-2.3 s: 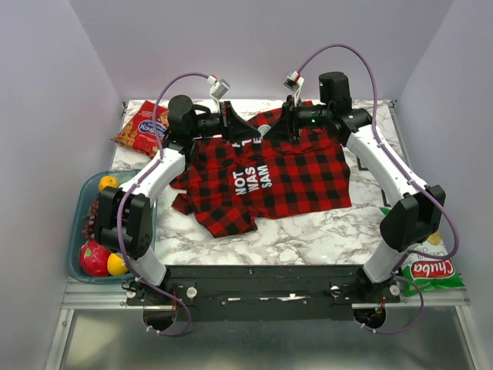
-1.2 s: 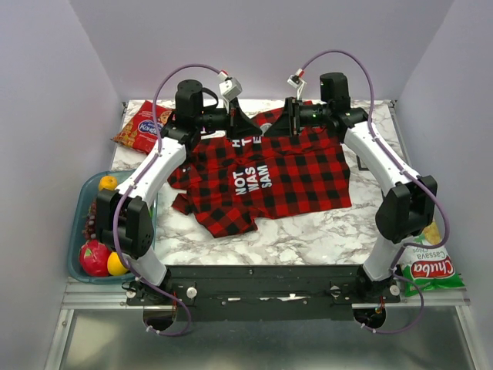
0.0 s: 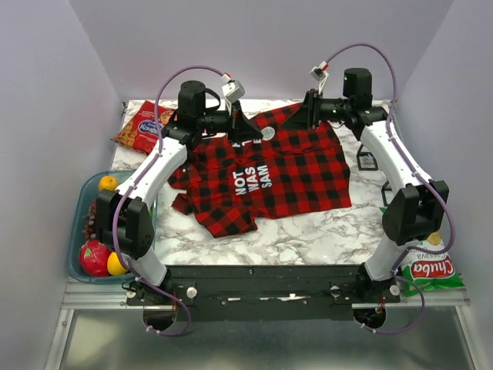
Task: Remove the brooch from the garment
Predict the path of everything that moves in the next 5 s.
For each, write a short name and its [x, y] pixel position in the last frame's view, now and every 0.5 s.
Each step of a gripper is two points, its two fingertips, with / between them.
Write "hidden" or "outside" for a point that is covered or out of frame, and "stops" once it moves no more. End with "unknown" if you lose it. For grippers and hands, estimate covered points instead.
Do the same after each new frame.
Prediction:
round white brooch: [267, 133] [270, 133] [270, 133] [288, 138] hidden hidden hidden hidden hidden hidden hidden
robot's left gripper: [263, 135]/[263, 135] [266, 135]/[266, 135] [266, 134]/[266, 134] [261, 132]/[263, 135] [246, 142]/[250, 146] [246, 139]/[251, 143] [244, 140]/[249, 145] [244, 141]/[249, 146] [247, 143]/[252, 148] stops
robot's right gripper: [280, 126]/[284, 124] [276, 134]/[277, 130] [274, 135]/[274, 134] [280, 136]/[280, 136] [360, 174]/[360, 174] [411, 189]/[411, 189] [403, 181]/[403, 181] [401, 185]/[401, 185] [398, 187]/[398, 187] [393, 188]/[393, 188] [393, 195]/[394, 191]

